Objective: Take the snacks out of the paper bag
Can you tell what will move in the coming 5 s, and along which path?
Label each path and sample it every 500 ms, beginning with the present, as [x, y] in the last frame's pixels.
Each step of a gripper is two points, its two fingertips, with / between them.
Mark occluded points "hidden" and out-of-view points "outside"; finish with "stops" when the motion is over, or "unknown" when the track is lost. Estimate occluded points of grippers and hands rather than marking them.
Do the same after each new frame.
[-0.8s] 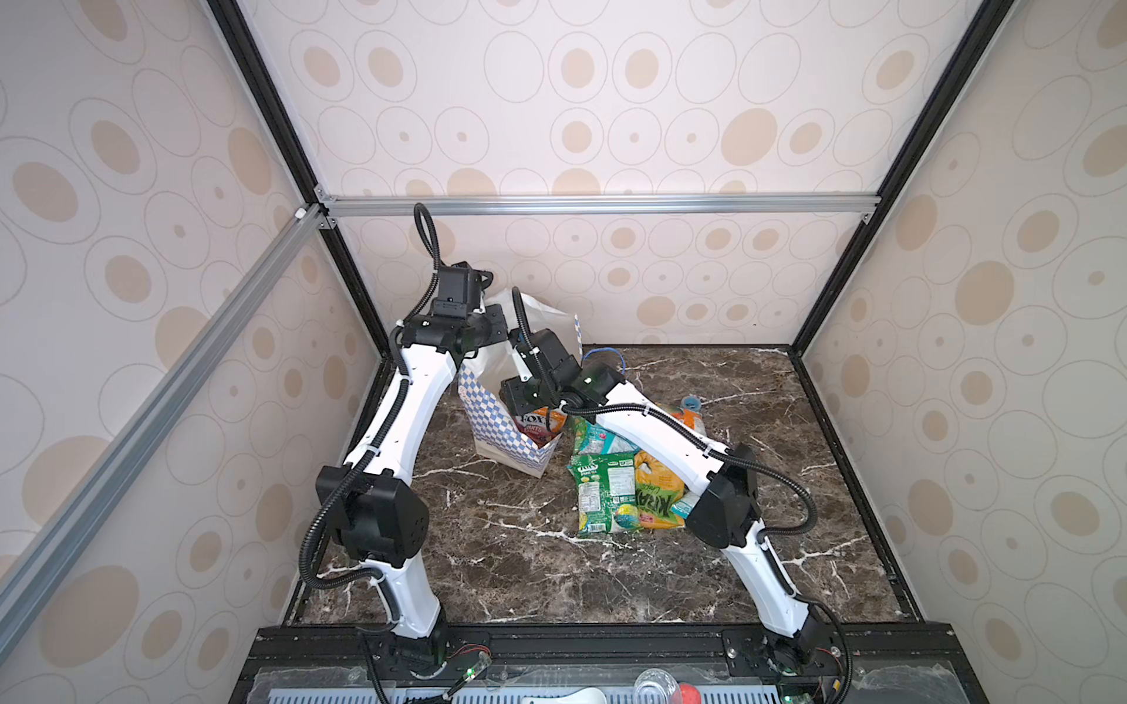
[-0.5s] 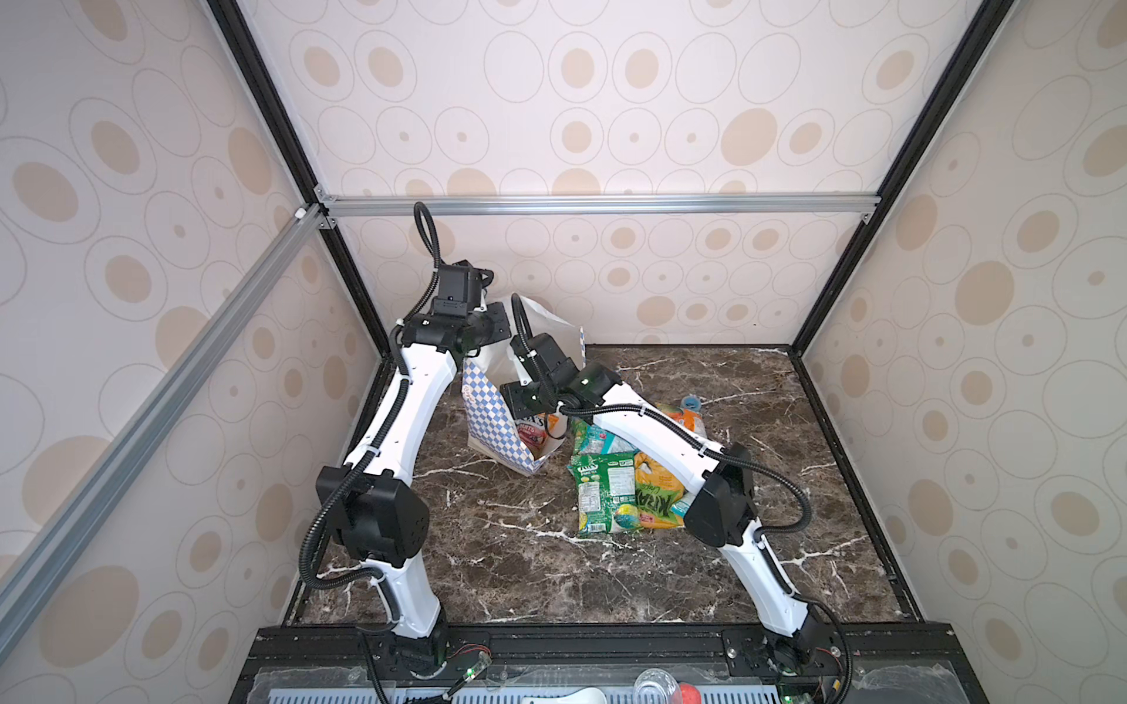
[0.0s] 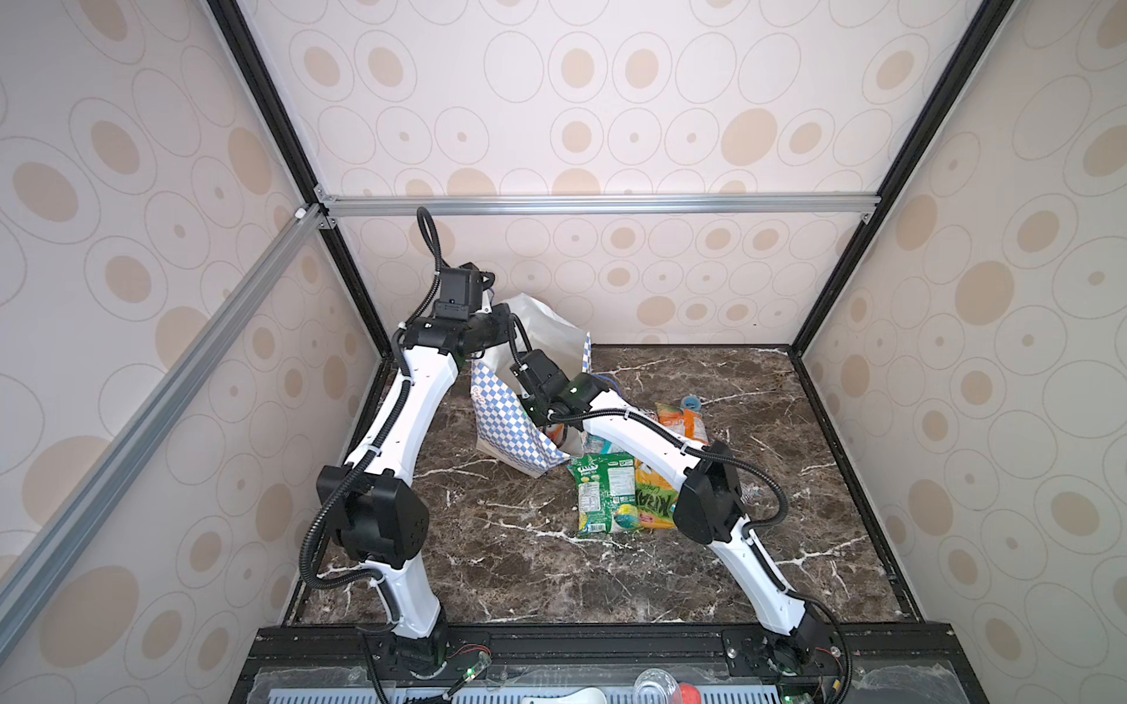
orange snack packet: [546, 433] hidden hidden hidden hidden hidden [535, 408] [526, 395] [527, 384] [535, 327] [564, 326]
robot's left gripper: [508, 325]/[508, 325] [517, 331]/[517, 331] [526, 340]/[527, 340] [524, 340]/[524, 340] [522, 334]/[522, 334] [517, 329]/[518, 329] [506, 326]/[506, 326] [509, 347]/[509, 347] [505, 346]/[505, 346] [488, 356]/[489, 356] [482, 351]/[504, 348]
robot's right gripper: [499, 418]/[530, 412] [501, 436]/[538, 427] [506, 438]/[530, 433] [517, 432]/[518, 432] [521, 425]/[522, 425] [520, 422]/[521, 422] [534, 415]/[535, 415] [521, 385]/[522, 385] [516, 377]/[518, 376] [530, 309]/[531, 309] [550, 313]/[551, 312]

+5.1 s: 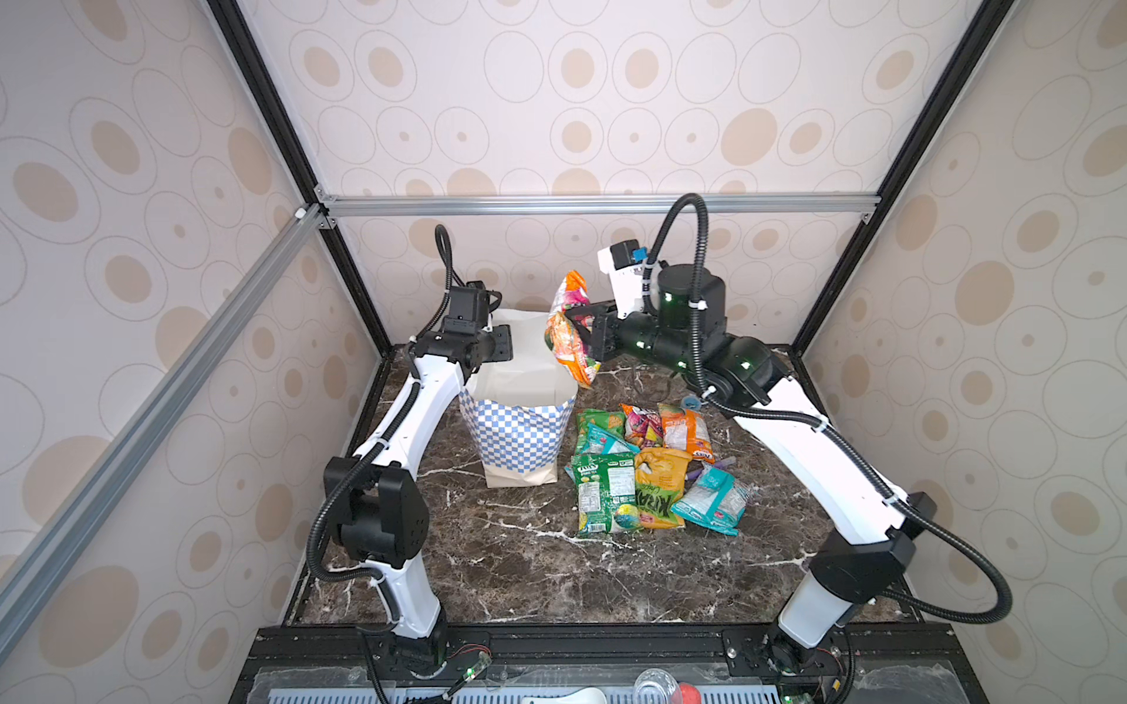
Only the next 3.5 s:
orange snack packet: [570, 329] [692, 371] [717, 412] [722, 425] stops
robot's left gripper: [480, 344]/[507, 340] [460, 307]/[508, 302] [502, 370]/[540, 381] [432, 393]/[482, 389] [363, 440]/[414, 411] [360, 483]/[400, 451] [402, 468]/[445, 452] [419, 440]/[463, 432]
robot's right gripper: [567, 313]/[569, 313] [692, 349]/[694, 349] [733, 408]/[734, 408] [719, 399]/[735, 410] [757, 411]/[798, 435] [755, 446]/[799, 462] [728, 448]/[771, 454] [725, 440]/[767, 444]

